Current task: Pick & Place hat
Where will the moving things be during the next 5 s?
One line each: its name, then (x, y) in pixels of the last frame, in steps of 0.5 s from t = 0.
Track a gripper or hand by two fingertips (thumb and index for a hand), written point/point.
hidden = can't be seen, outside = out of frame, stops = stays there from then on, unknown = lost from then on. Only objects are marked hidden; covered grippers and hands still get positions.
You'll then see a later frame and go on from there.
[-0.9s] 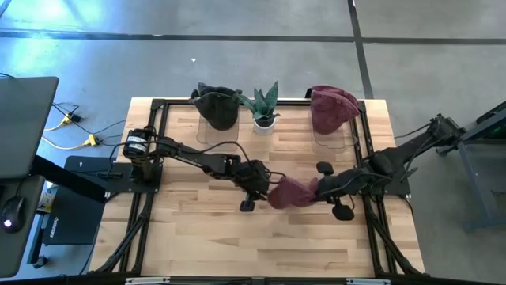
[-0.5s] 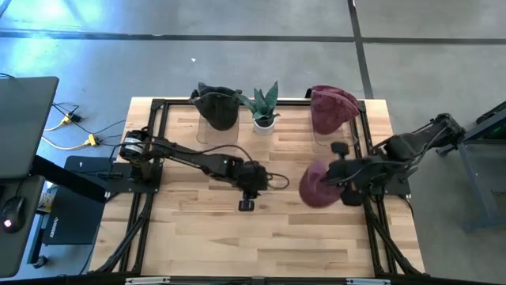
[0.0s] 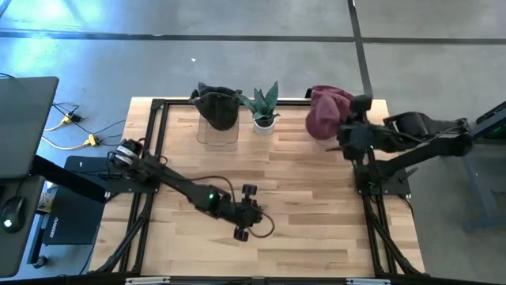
robot's left gripper: (263, 210)/(262, 215) (262, 213)/(262, 218) (262, 213)/(261, 218) (262, 213)/(261, 218) (262, 213)/(261, 218) (262, 214)/(261, 219) (264, 211)/(263, 216) (264, 214)/(263, 219) (260, 211)/(259, 216) (236, 190)/(236, 195) (219, 169)/(219, 174)
robot's right gripper: (334, 123)/(334, 122) (338, 119)/(338, 118) (341, 108)/(340, 108) (329, 120)/(329, 119) (332, 111)/(333, 106) (334, 123)/(337, 111) (330, 129)/(334, 122) (331, 110)/(332, 109) (330, 118)/(330, 118) (309, 166)/(309, 166) (309, 164)/(309, 163)

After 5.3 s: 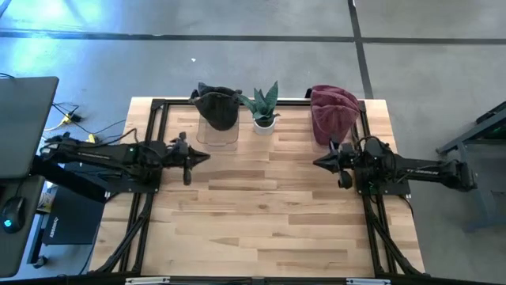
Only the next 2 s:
human hand: outside (5, 217)/(21, 215) (6, 209)/(22, 207) (6, 204)/(22, 202) (6, 205)/(23, 203)
robot's left gripper: (211, 156)/(211, 157) (194, 150)/(194, 150) (199, 152)/(199, 152) (202, 158)/(202, 158) (202, 159)/(202, 159)

